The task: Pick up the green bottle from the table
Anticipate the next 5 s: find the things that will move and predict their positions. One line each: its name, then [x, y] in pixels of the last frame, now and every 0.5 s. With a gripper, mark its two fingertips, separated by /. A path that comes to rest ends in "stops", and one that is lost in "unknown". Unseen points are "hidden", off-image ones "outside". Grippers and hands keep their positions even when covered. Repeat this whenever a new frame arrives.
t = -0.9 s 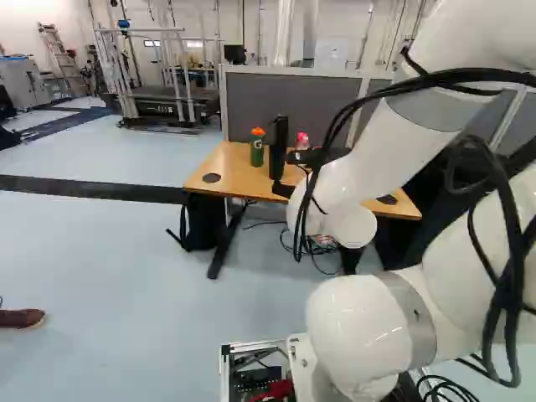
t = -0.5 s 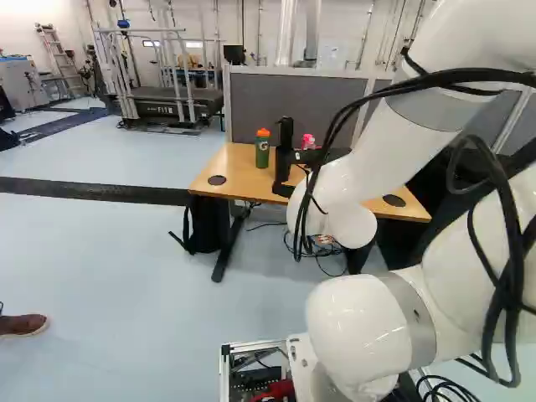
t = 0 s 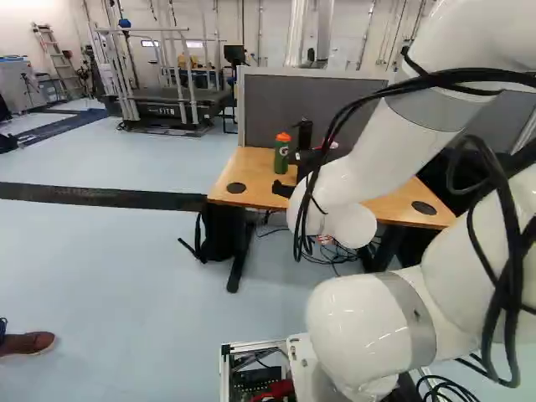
green bottle with orange cap: [282, 154] [307, 162] hidden hidden hidden [328, 170] [328, 170] [328, 170] [328, 169] [328, 168] [328, 162]
robot's right gripper: [274, 179]/[310, 178] [274, 179]/[310, 178] [272, 178]/[309, 177] [270, 175]/[306, 174] [275, 167]/[309, 171] [289, 162]/[322, 169] [305, 164]/[338, 168] [308, 161]/[339, 167] [311, 157]/[340, 163] [320, 159]/[334, 161] [321, 152]/[336, 155]

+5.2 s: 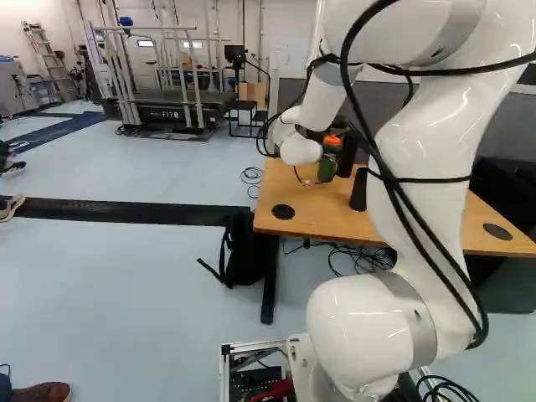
green bottle with orange cap: [329, 159] [329, 155] [330, 151] [330, 150] [331, 151] [331, 152] [330, 153] hidden hidden [304, 178] [300, 187]
robot's right gripper: [322, 149]/[336, 152] [322, 143]/[337, 146] [322, 136]/[338, 140] [322, 135]/[339, 139] [323, 137]/[341, 141] [322, 137]/[340, 142] [318, 139]/[336, 143] [312, 143]/[330, 146] [302, 152]/[320, 154] [292, 163]/[310, 164] [286, 172]/[304, 172]

